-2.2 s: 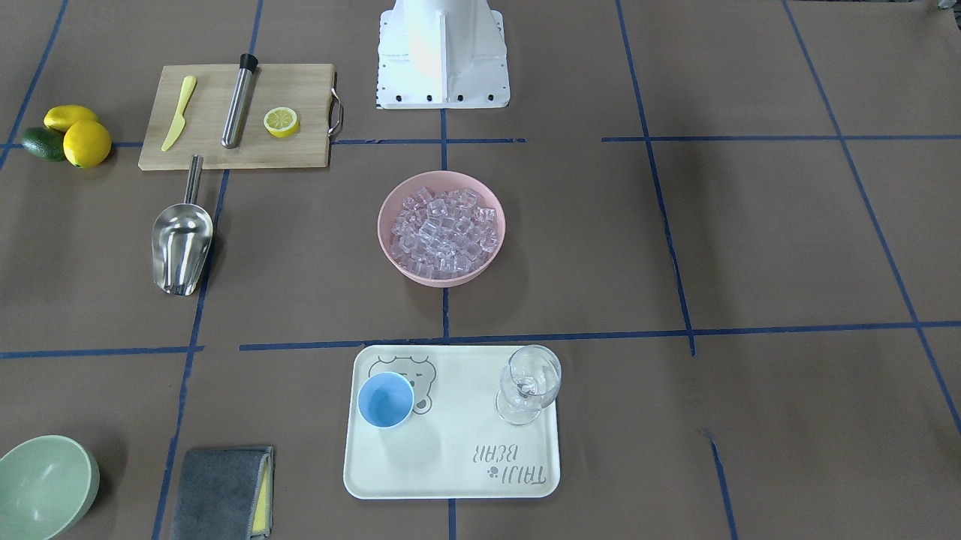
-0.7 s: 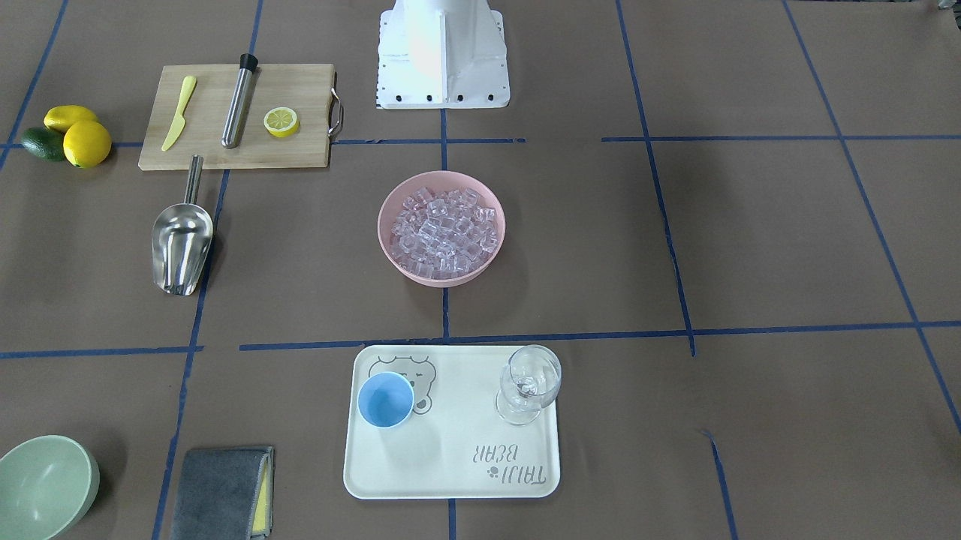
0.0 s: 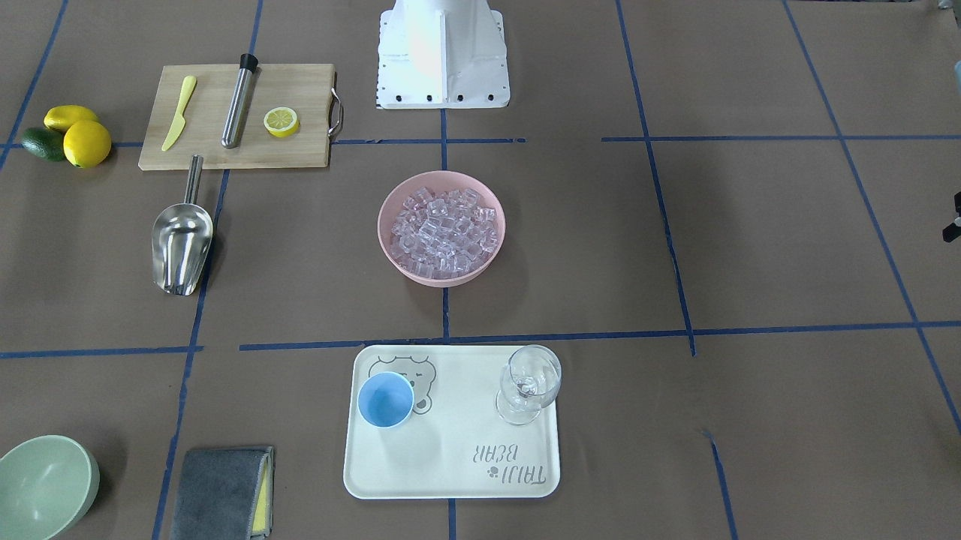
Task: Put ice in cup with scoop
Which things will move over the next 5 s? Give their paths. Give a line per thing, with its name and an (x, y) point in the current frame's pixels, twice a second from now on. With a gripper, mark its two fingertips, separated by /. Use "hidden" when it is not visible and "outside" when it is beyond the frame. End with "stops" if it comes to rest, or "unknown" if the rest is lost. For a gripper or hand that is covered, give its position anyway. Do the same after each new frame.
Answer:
robot's left gripper: outside/(940, 237) (931, 285)/(868, 245) (762, 279)/(725, 229) (635, 256)/(620, 207) (559, 254)/(551, 209) (511, 251)/(502, 208) (494, 254)/(485, 210) stops
robot's right gripper: outside outside outside outside (61, 190)/(0, 198) (123, 178)/(65, 182) (167, 171)/(112, 170) (203, 169)/(151, 164) (212, 169)/(163, 165) (221, 170)/(177, 169) (220, 176)/(181, 174)

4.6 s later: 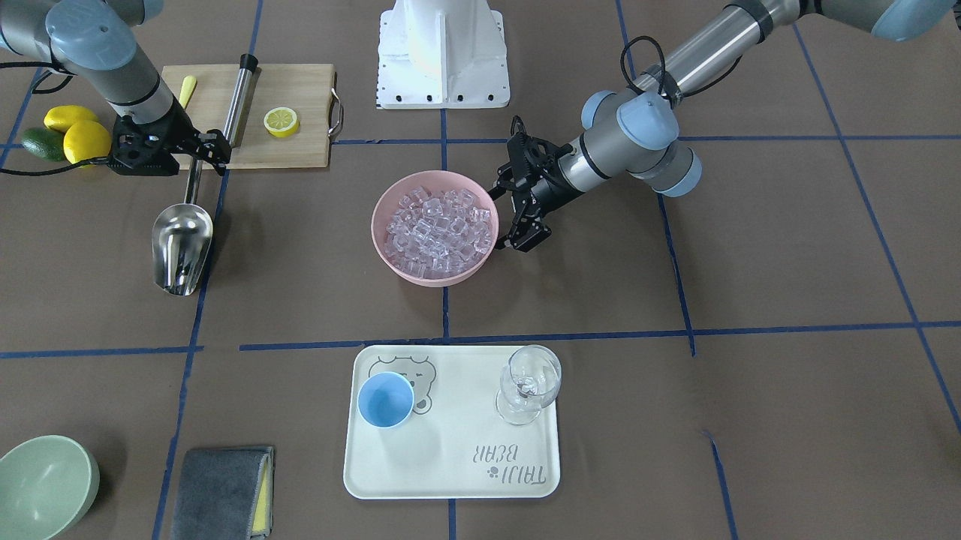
metal scoop: (182, 240) (182, 240) (182, 240) (193, 229) (207, 215) (238, 197) (283, 176) (327, 156) (361, 164) (373, 166) (378, 173)
robot's right gripper: (222, 172)/(180, 171) (219, 176)/(181, 175) (213, 177)/(184, 176) (202, 176)/(190, 176) (197, 162)/(185, 166) (189, 142)/(178, 148) (227, 116)/(215, 122) (272, 87)/(260, 93) (292, 94)/(282, 101) (314, 100)/(305, 109) (318, 108)/(309, 117)

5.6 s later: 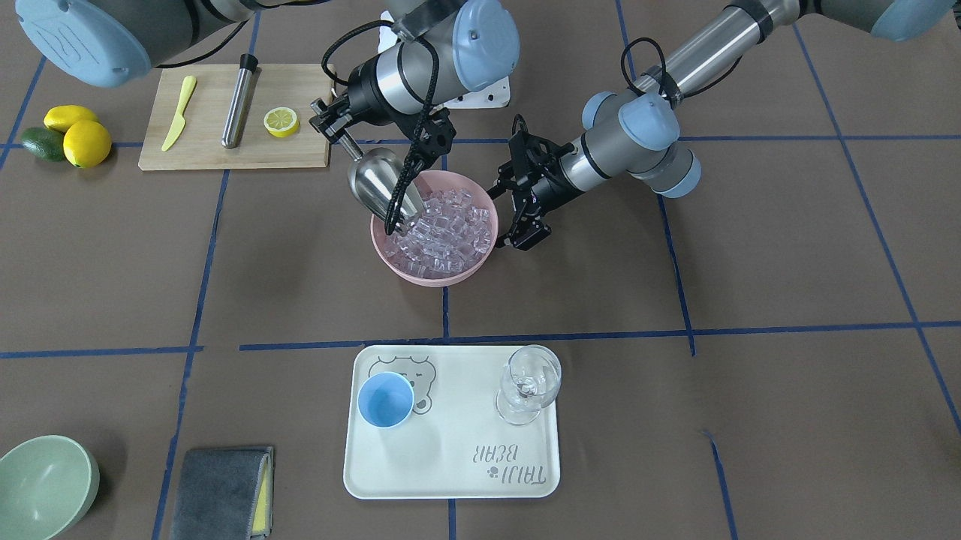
metal scoop: (383, 183) (395, 195) (407, 207) (415, 215) (408, 208) (404, 203) (403, 197) (368, 231) (328, 271) (315, 331) (313, 357)
robot's right gripper: (325, 118)/(316, 126) (342, 143)/(335, 151) (350, 165)/(343, 174) (346, 176)/(340, 184) (335, 176)/(328, 184) (331, 171)/(324, 179) (328, 168)/(320, 176) (299, 177)/(287, 184) (271, 217)/(257, 223) (255, 262)/(241, 269) (247, 265)/(233, 273)

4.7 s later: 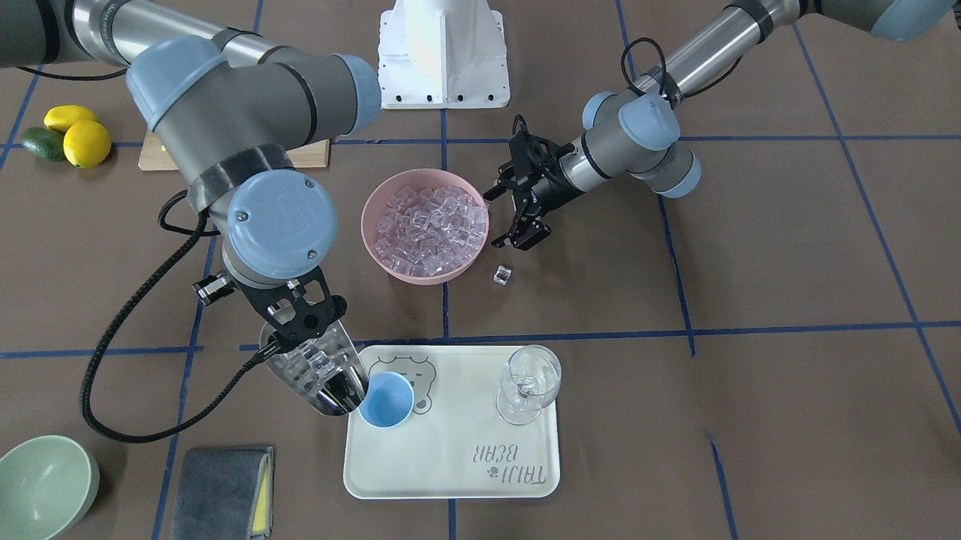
metal scoop: (315, 365) (311, 350) (307, 335) (308, 332) (309, 333) (306, 336) (291, 332) (210, 291) (128, 251) (128, 239) (134, 229)
robot's right gripper: (253, 270)/(239, 278) (236, 254)/(223, 263) (224, 242)/(211, 252) (222, 238)/(209, 249) (222, 238)/(209, 249) (223, 238)/(210, 248) (219, 239)/(206, 249) (177, 221)/(160, 229) (126, 159)/(108, 163) (128, 132)/(113, 133) (146, 142)/(132, 143)

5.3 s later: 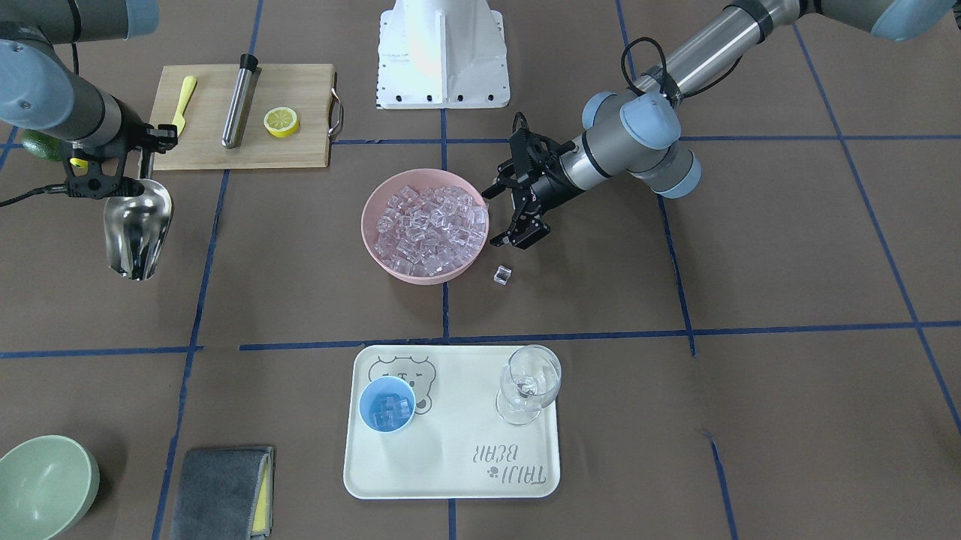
metal scoop: (138, 224) (156, 234) (166, 239) (170, 240) stops
robot's left gripper: (490, 250)/(482, 207) (491, 250)/(482, 207) (490, 250)/(482, 207) (490, 250)/(482, 206) (491, 250)/(483, 207) (494, 251)/(485, 208) (498, 252)/(489, 208) (537, 273)/(523, 229) (674, 334)/(644, 287) (869, 349)/(808, 302) outside
robot's right gripper: (162, 147)/(148, 147) (188, 168)/(176, 167) (197, 174)/(185, 174) (209, 175)/(181, 173) (208, 185)/(152, 181) (120, 211)/(51, 212) outside outside outside stops

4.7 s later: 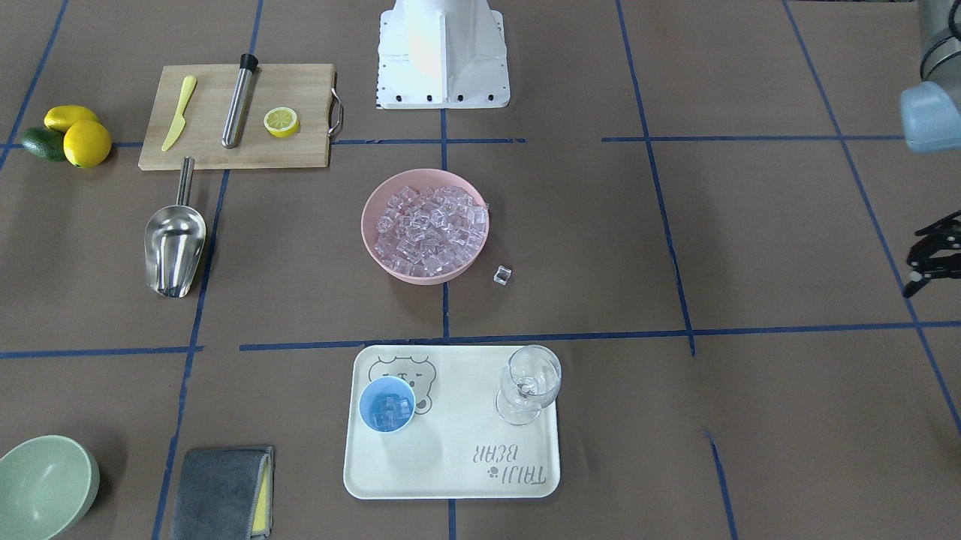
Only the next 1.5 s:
robot's left gripper: outside/(905, 294) outside outside outside

